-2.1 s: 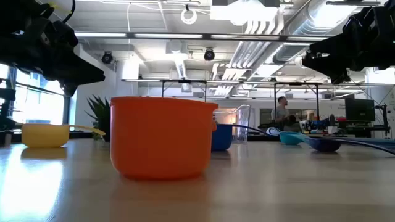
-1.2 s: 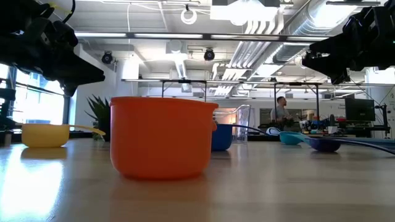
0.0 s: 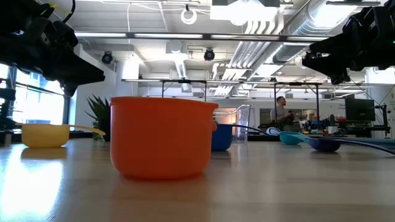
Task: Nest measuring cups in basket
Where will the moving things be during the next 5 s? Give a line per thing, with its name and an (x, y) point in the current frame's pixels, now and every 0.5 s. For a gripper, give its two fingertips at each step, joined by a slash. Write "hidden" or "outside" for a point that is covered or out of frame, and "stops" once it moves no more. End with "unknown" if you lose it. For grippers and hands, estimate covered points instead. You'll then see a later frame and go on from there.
robot's left gripper: (105, 78)/(104, 75) (105, 78)/(104, 74) (111, 60)/(111, 55) (113, 23)/(113, 16) (110, 6)/outside (68, 3)/outside outside outside outside outside outside
robot's right gripper: (309, 49)/(302, 63) (309, 49)/(302, 63) (308, 49)/(302, 63) (310, 19)/(304, 37) (314, 9)/(307, 29) outside/(312, 19) outside/(312, 20) (317, 2)/(309, 24) (316, 4)/(308, 26) (315, 5)/(308, 27) (312, 14)/(308, 35)

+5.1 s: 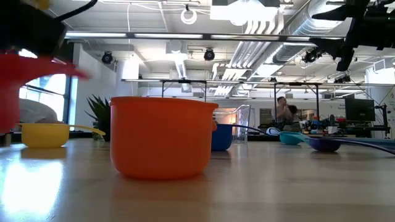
red measuring cup: (5, 89) (141, 2) (149, 20) (158, 39) (162, 48) (161, 54) (160, 76) (165, 99) (163, 120) (162, 128) (162, 128)
robot's left gripper: outside (114, 11)/(114, 11) (163, 46)/(163, 46) (130, 68)/(130, 68) (122, 71)/(123, 71) (128, 89)/(129, 89) (118, 102)/(120, 101) (120, 105)/(136, 100) (114, 87)/(131, 82) (130, 65)/(143, 59) (139, 38)/(147, 33)
robot's right gripper: (311, 19)/(309, 39) (306, 34)/(307, 53) (306, 36)/(307, 56) (305, 38)/(305, 57) (305, 38)/(305, 57) (305, 38)/(305, 57) (305, 37)/(305, 56) (305, 36)/(305, 55) (305, 35)/(304, 55) (307, 16)/(302, 35) (283, 26)/(281, 41)

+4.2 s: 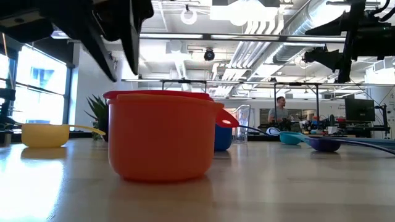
blue measuring cup: (217, 136) (217, 136) (217, 136) (217, 136) (217, 136) (217, 136) (219, 124) (222, 110) (211, 71) (191, 15) (173, 51)
robot's left gripper: (115, 80)/(132, 75) (137, 49)/(147, 43) (136, 34)/(142, 30) (104, 45)/(107, 43) (76, 70)/(78, 70) (73, 72)/(74, 72) (74, 72)/(76, 72) (73, 71)/(75, 71) (86, 66)/(89, 64) (92, 60)/(97, 58) (101, 56)/(105, 53)
robot's right gripper: (305, 33)/(304, 52) (301, 13)/(297, 30) (269, 34)/(267, 48) (225, 61)/(224, 69) (203, 107)/(202, 109) (215, 129)/(213, 128) (218, 131)/(218, 131) (222, 116)/(222, 116) (211, 31)/(211, 31) (228, 3)/(228, 3) (215, 52)/(215, 52)

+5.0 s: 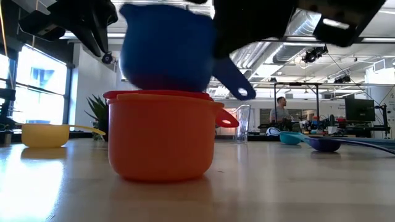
blue measuring cup: (173, 51) (169, 51) (165, 52) (163, 64) (164, 121) stops
yellow measuring cup: (48, 135) (48, 135) (48, 135) (48, 135) (48, 135) (48, 135) (48, 135) (48, 135) (48, 135) (45, 129) (43, 124)
robot's left gripper: (101, 56)/(105, 53) (101, 55)/(106, 53) (101, 55)/(106, 53) (101, 55)/(106, 53) (101, 56)/(106, 53) (99, 58)/(102, 55) (76, 72)/(79, 68) (52, 103)/(54, 104) (51, 123)/(53, 123) (31, 135)/(32, 137) (50, 120)/(50, 120)
robot's right gripper: (215, 52)/(215, 52) (218, 61)/(213, 59) (214, 59)/(210, 57) (202, 55)/(198, 52) (211, 54)/(196, 48) (182, 32)/(180, 32) outside/(196, 3) outside outside stops

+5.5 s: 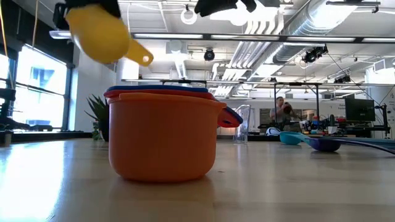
yellow measuring cup: (102, 35) (135, 32) (162, 41) (161, 54) (162, 71) (164, 100) (165, 107) stops
robot's left gripper: (118, 19)/(118, 19) (153, 15)/(153, 14) (192, 27)/(193, 27) (195, 42)/(195, 41) (183, 55)/(190, 47) (184, 60)/(195, 47) (139, 53)/(142, 47) (124, 31)/(124, 28) (128, 26)/(129, 24) (125, 36)/(126, 35) (117, 49)/(118, 48)
robot's right gripper: (196, 11)/(200, 14) (209, 19)/(213, 21) (225, 24)/(229, 25) (227, 26)/(231, 27) (227, 26)/(231, 27) (227, 26)/(231, 27) (229, 31)/(233, 33) (248, 51)/(252, 52) (274, 65)/(284, 67) (306, 51)/(321, 53) (366, 52)/(393, 49)

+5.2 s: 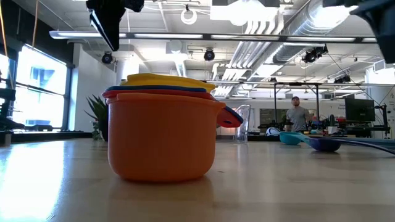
green measuring cup: hidden hidden hidden hidden hidden hidden (320, 80) (286, 92) (280, 88) (279, 86) (283, 86)
robot's left gripper: (116, 51)/(117, 50) (115, 52)/(116, 51) (114, 51)/(115, 49) (114, 50)/(114, 48) (114, 50)/(114, 48) (114, 50)/(115, 48) (127, 50)/(128, 48) (128, 54)/(130, 53) (130, 56)/(132, 56) stops
robot's right gripper: outside outside outside outside outside outside (325, 80)/(325, 80) (276, 94)/(276, 94) (270, 90)/(270, 90) (270, 89)/(270, 89) (275, 93)/(275, 93)

